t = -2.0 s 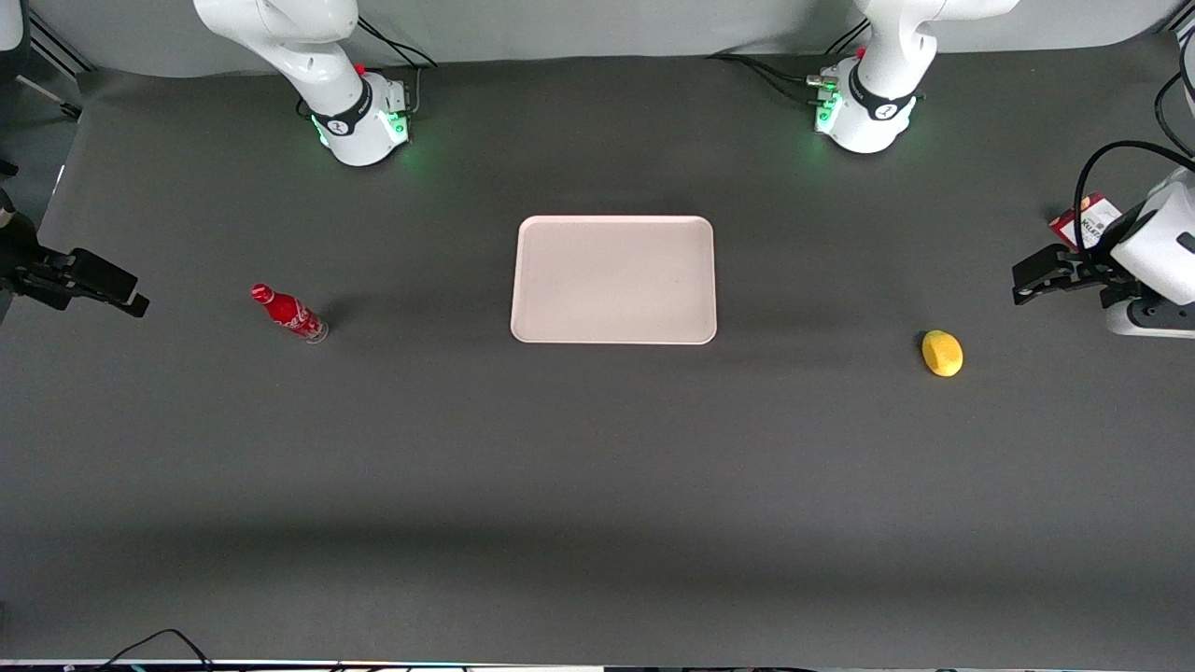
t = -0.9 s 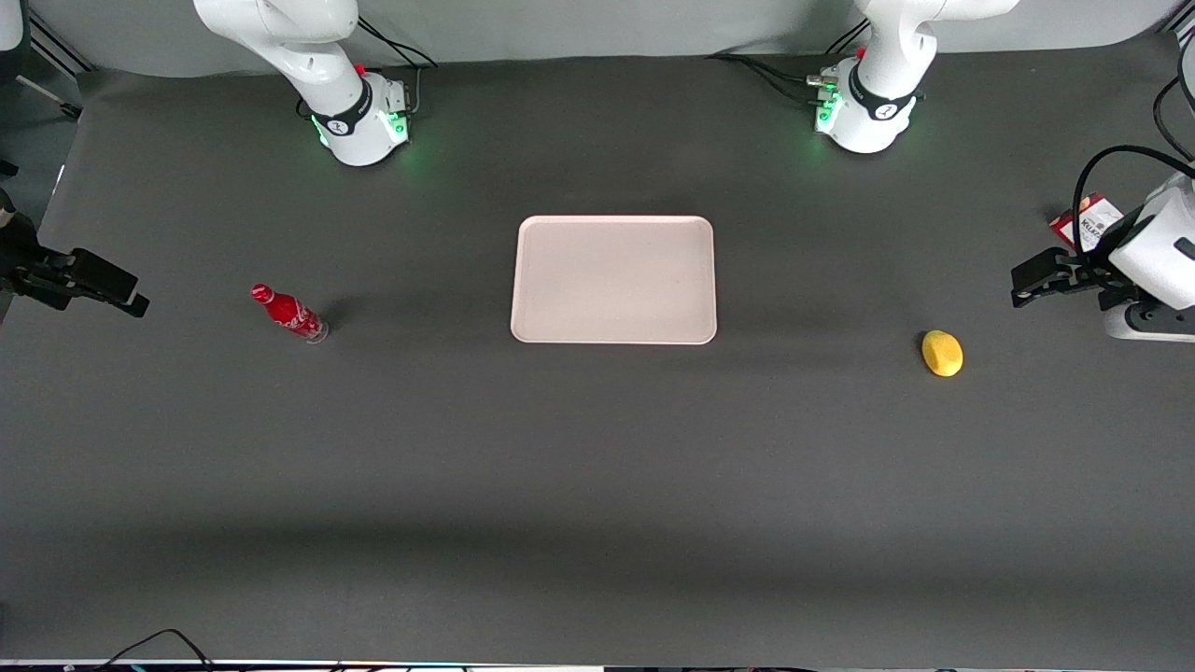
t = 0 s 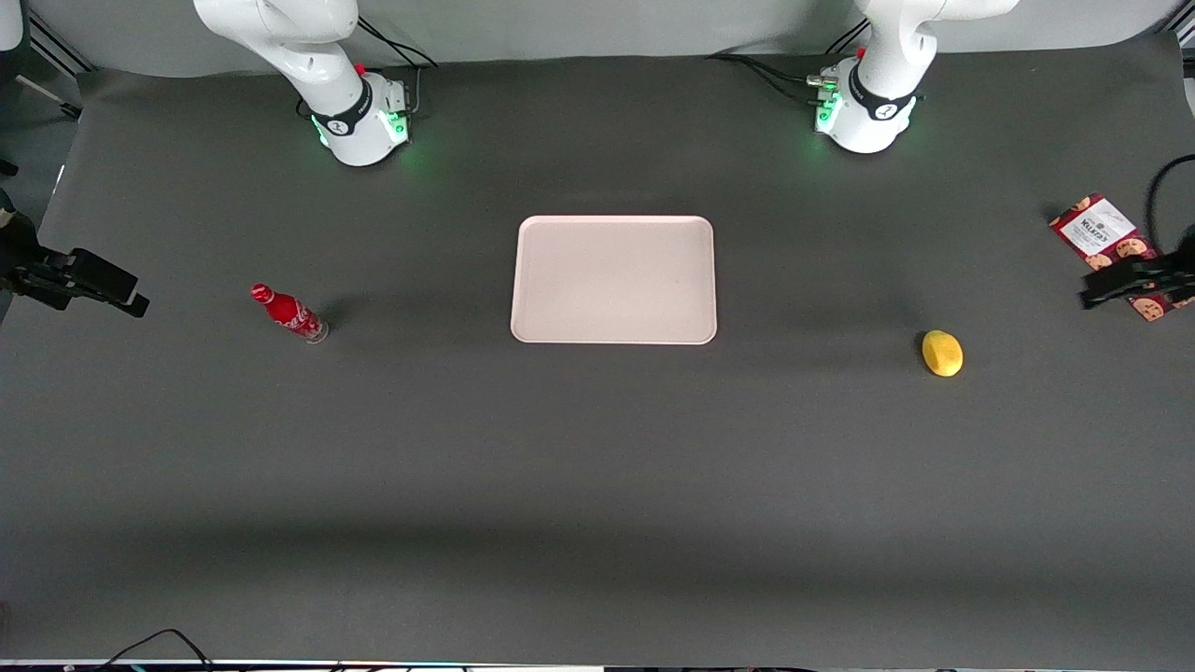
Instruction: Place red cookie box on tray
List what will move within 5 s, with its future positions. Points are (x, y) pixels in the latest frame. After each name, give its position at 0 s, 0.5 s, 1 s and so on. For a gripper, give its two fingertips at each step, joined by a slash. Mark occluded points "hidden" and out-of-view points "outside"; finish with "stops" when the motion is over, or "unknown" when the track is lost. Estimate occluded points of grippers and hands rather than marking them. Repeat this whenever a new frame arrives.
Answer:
red cookie box: (1126, 258) (1126, 258) (1126, 258) (1126, 258) (1126, 258) (1126, 258) (1126, 258) (1138, 263) (1165, 262) (1187, 218) (1091, 223)
gripper: (1094, 300)/(1175, 292) outside outside (1168, 221)/outside (1144, 241)/(1183, 216) (1120, 261)/(1155, 239) (1115, 275)/(1148, 255) (1123, 278)/(1134, 273) (1184, 288)/(1193, 286) outside (1188, 273)/outside

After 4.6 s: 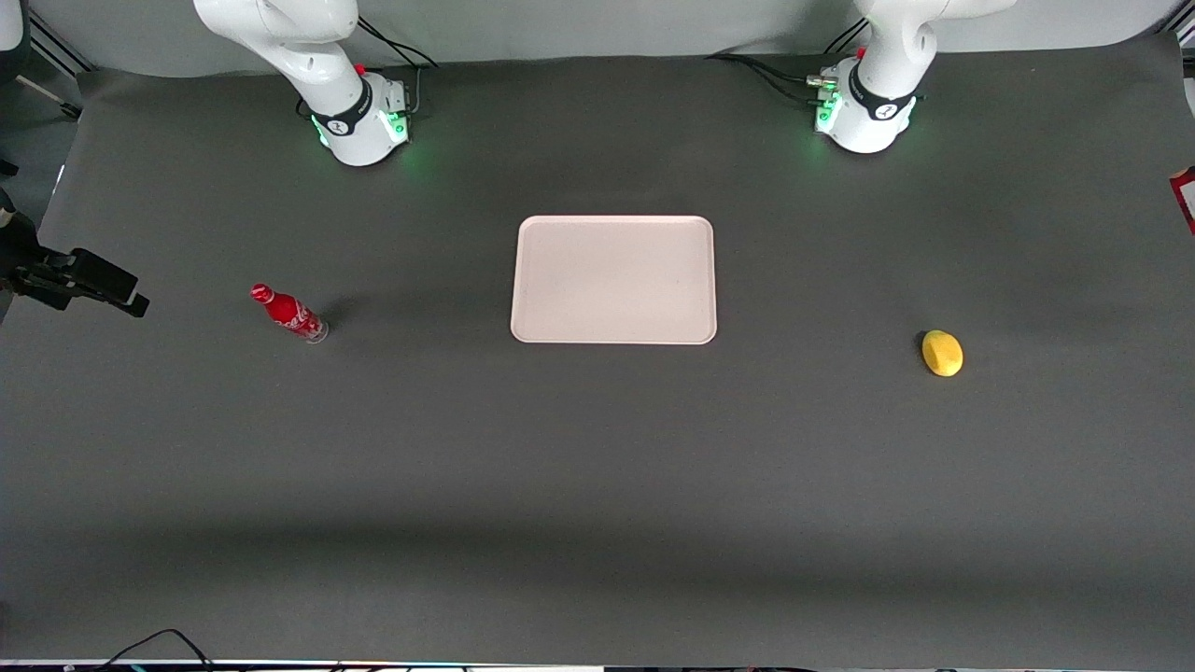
red cookie box: (1191, 209) (1064, 226) (937, 244) (832, 252) (738, 254) (682, 259) (683, 268) (683, 273) stops
gripper: outside (1152, 278)/(1166, 277) (959, 287)/(974, 287) (780, 266)/(794, 265) (692, 261)/(705, 260) (664, 270)/(676, 270) (670, 284)/(680, 284) (680, 284)/(690, 284) (679, 285)/(689, 286) (676, 288)/(686, 288) (661, 288)/(697, 290)

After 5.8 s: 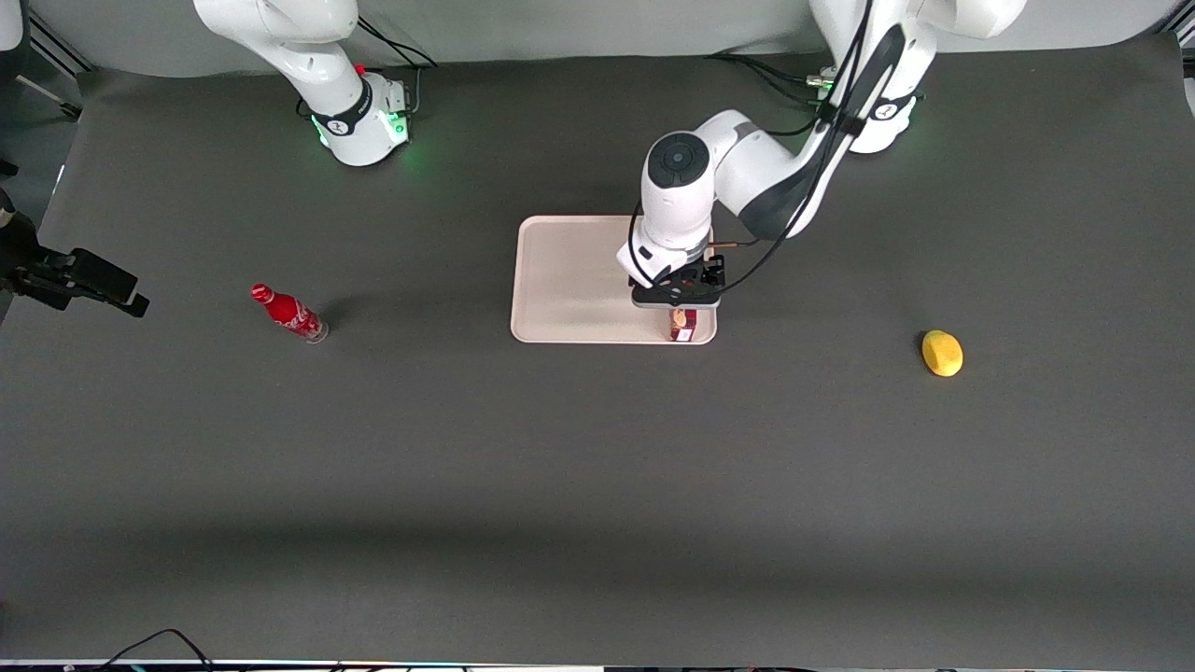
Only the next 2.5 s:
gripper: (652, 292)/(704, 292) (732, 270)/(798, 275) (897, 281)/(974, 278) (994, 275)/(1074, 271) (987, 258)/(1065, 254) (1000, 258)/(1077, 254)

